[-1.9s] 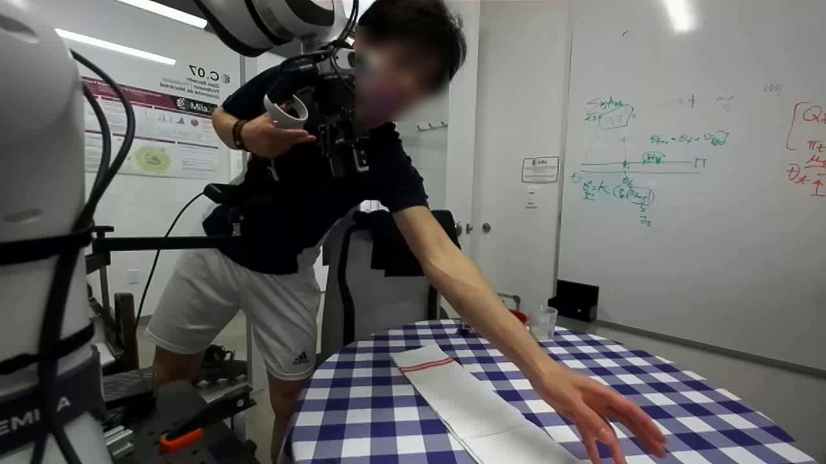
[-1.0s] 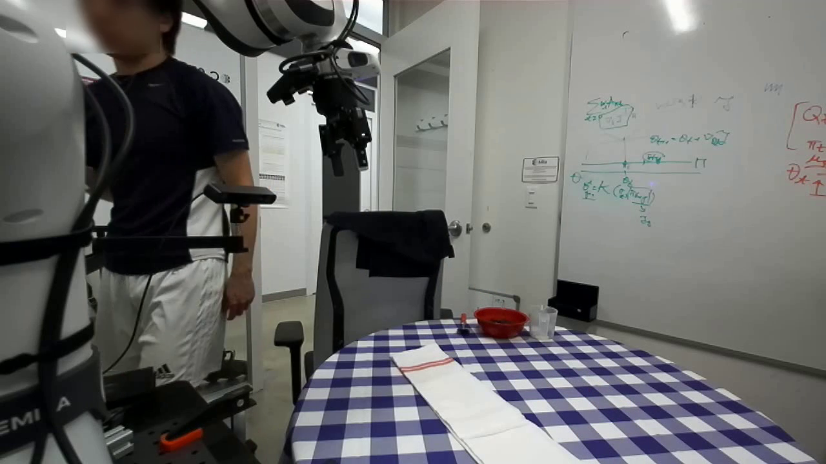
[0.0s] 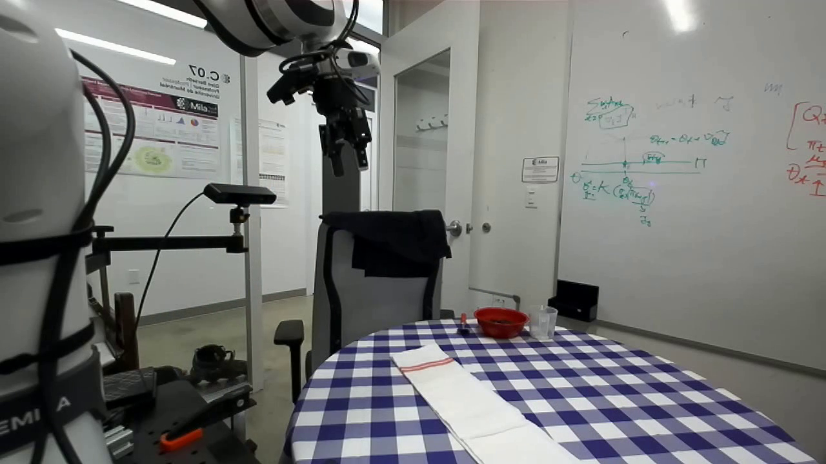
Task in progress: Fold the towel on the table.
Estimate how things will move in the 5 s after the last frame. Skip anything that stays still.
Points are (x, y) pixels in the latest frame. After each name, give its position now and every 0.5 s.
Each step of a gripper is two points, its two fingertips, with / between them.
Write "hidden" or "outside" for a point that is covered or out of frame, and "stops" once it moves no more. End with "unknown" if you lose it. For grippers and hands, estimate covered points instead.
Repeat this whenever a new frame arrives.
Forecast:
gripper: (365, 171)/(343, 176) (365, 171)/(343, 176) (365, 170)/(343, 176) (390, 168)/(366, 176) (389, 170)/(365, 177) (410, 185)/(388, 194) (421, 218)/(400, 223) (425, 250)/(405, 254) (425, 278)/(406, 279) (431, 302)/(412, 300) (433, 324)/(414, 322)

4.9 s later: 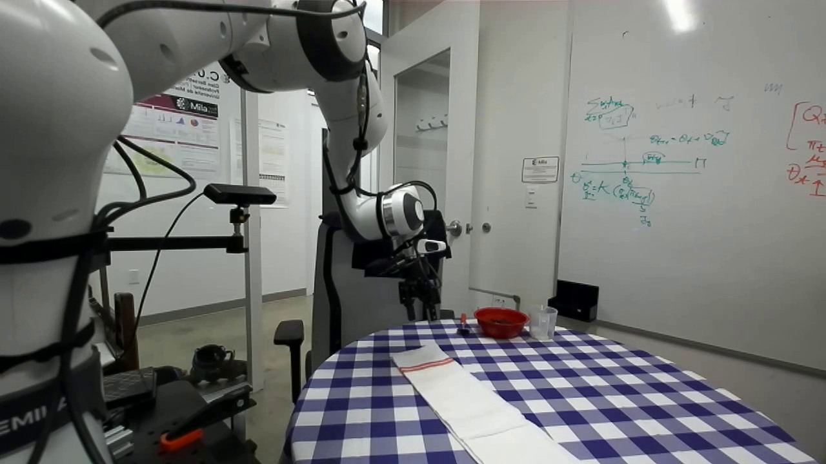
white towel with red stripes: (480, 414) (480, 414) (480, 414) (480, 414) (480, 414) (480, 414) (479, 412) (480, 405) (481, 393) (481, 382) (483, 374)
gripper: (433, 322)/(414, 319) (433, 335)/(414, 333) (437, 342)/(417, 341) (439, 344)/(420, 345) (439, 346)/(422, 347) (435, 349)/(428, 350) (432, 351)/(431, 351) (429, 330)/(428, 330) (428, 296)/(427, 296) (430, 273)/(429, 273) (434, 253)/(433, 254)

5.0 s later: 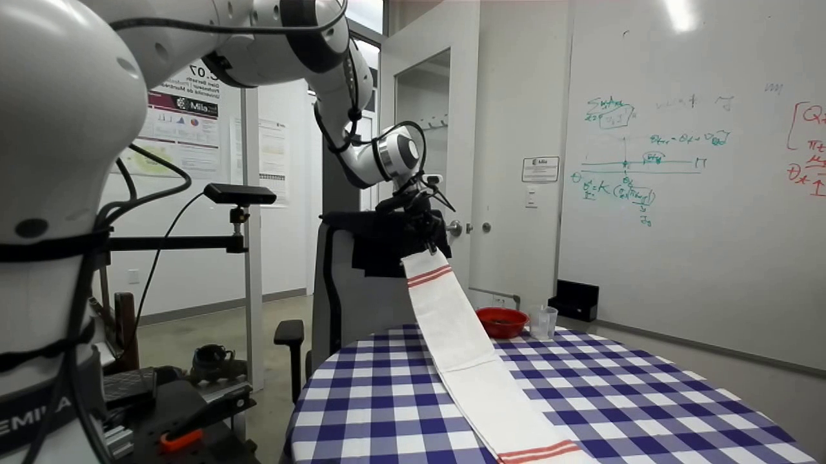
white towel with red stripes: (483, 374) (485, 365) (490, 350) (491, 340) (489, 336) (494, 329) (501, 321) (509, 307) (512, 296) (509, 307) (519, 316)
gripper: (434, 253)/(433, 254) (448, 238)/(447, 239) (465, 201)/(463, 202) (459, 182)/(457, 182) (469, 181)/(467, 182) (495, 175)/(493, 176) (513, 175)/(511, 177) (528, 147)/(525, 150) (528, 136)/(525, 139) (511, 159)/(509, 161) (531, 165)/(529, 167)

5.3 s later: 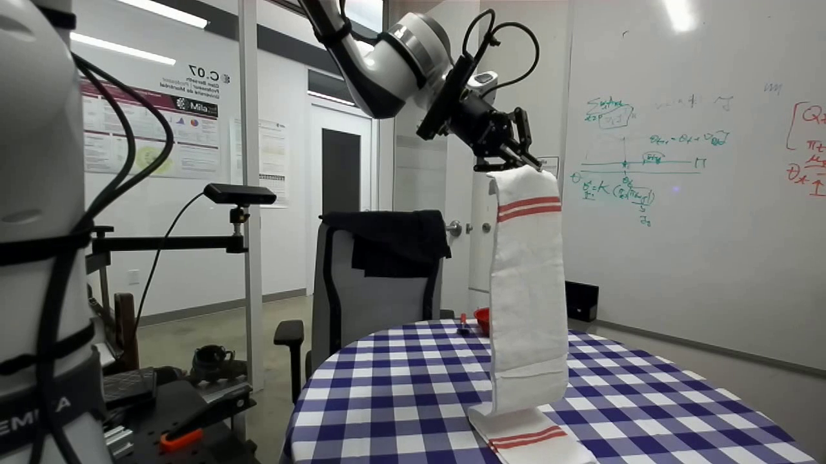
white towel with red stripes: (529, 318) (533, 333) (538, 345) (546, 355) (554, 366) (543, 374) (533, 382) (528, 388) (523, 393) (521, 397) (519, 400)
gripper: (542, 171)/(540, 174) (546, 193)/(543, 196) (558, 214)/(556, 216) (568, 226)/(566, 229) (563, 250)/(561, 253) (538, 270)/(536, 272) (526, 286)/(524, 288) (516, 300)/(514, 301) (511, 310)/(509, 311) (501, 312)/(499, 313) (504, 323)/(502, 324)

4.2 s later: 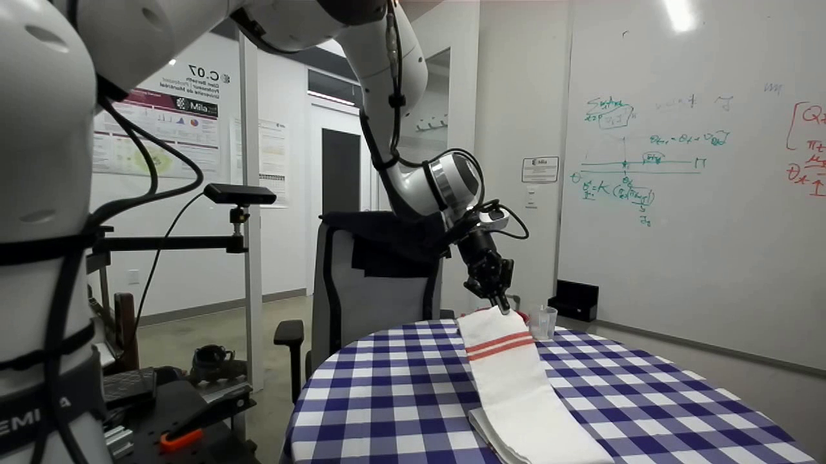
white towel with red stripes: (521, 396) (520, 398) (519, 401) (518, 402) (519, 399) (526, 398) (534, 400) (532, 408) (534, 418) (537, 423) (537, 427)
gripper: (507, 313)/(505, 314) (501, 314)/(499, 314) (508, 329)/(506, 329) (519, 324)/(517, 325) (519, 320)/(517, 320) (536, 320)/(533, 321) (548, 316)/(545, 318) (522, 334)/(519, 335) (532, 356)/(529, 357) (545, 365)/(543, 366) (544, 377)/(534, 381)

